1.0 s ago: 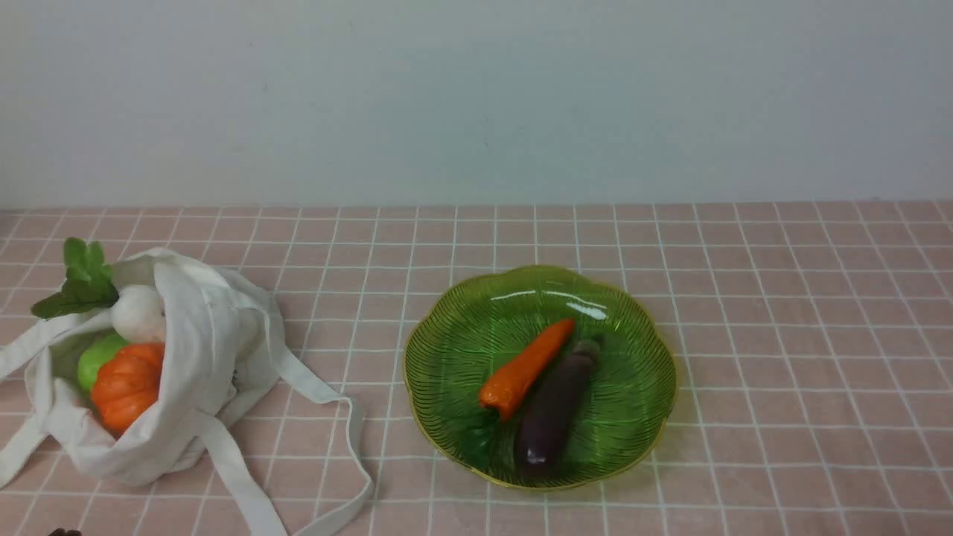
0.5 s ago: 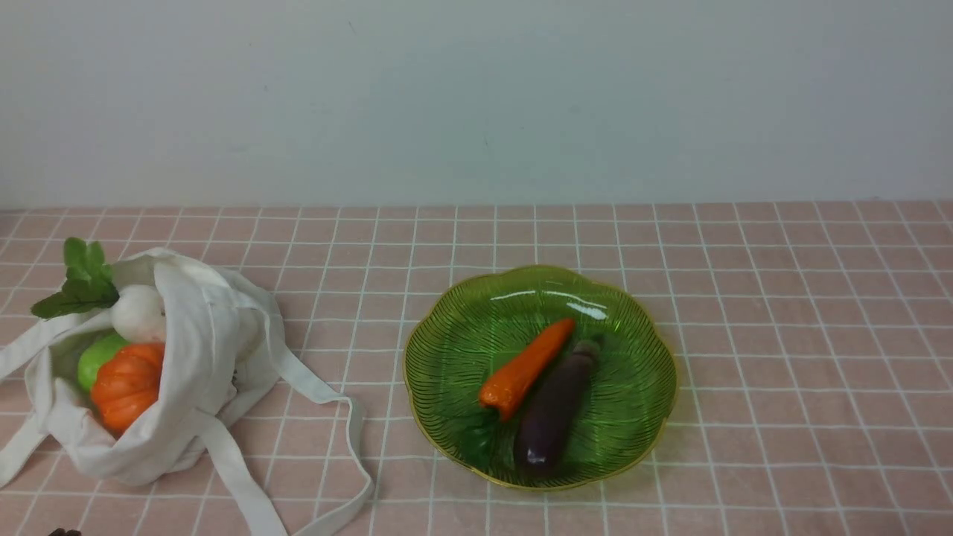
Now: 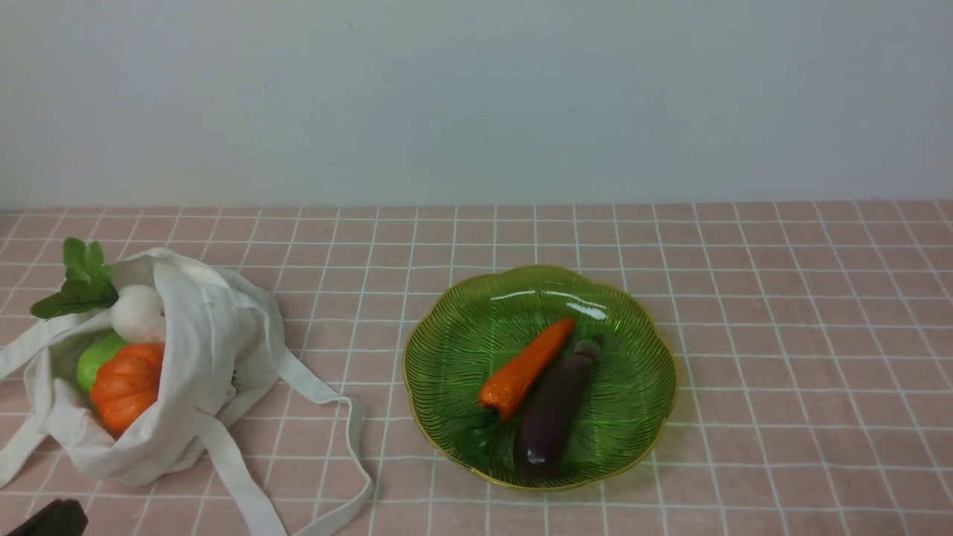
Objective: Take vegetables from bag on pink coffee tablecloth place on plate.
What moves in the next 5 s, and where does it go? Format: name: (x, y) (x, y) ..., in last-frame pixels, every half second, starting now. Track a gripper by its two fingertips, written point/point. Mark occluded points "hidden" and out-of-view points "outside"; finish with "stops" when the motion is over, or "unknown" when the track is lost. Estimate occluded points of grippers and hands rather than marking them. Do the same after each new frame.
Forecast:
small orange pumpkin: (133, 387) (133, 387) (133, 387) (133, 387) (133, 387) (133, 387) (135, 388) (125, 378) (129, 313) (236, 270) (465, 323)
robot's left gripper: (74, 533)/(74, 533) outside (61, 388)/(61, 388) (72, 362)/(74, 362) (107, 365)/(161, 370) (100, 361)/(162, 369) (112, 375)/(173, 379) (133, 383)/(180, 387) (38, 303)/(98, 316) (211, 220)/(265, 236) (442, 295)/(484, 313)

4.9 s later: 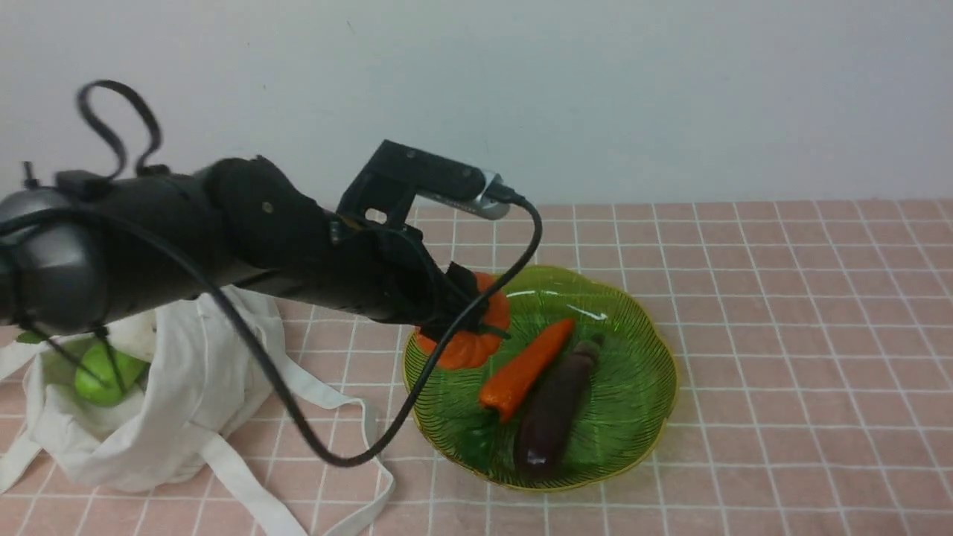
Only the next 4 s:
small orange pumpkin: (463, 322) (473, 328) (482, 334) stops
robot's left gripper: (437, 290)/(481, 310) (445, 286)/(506, 310) (375, 89)/(379, 90) (118, 50)/(118, 50) outside (35, 533)/(35, 533) outside stops

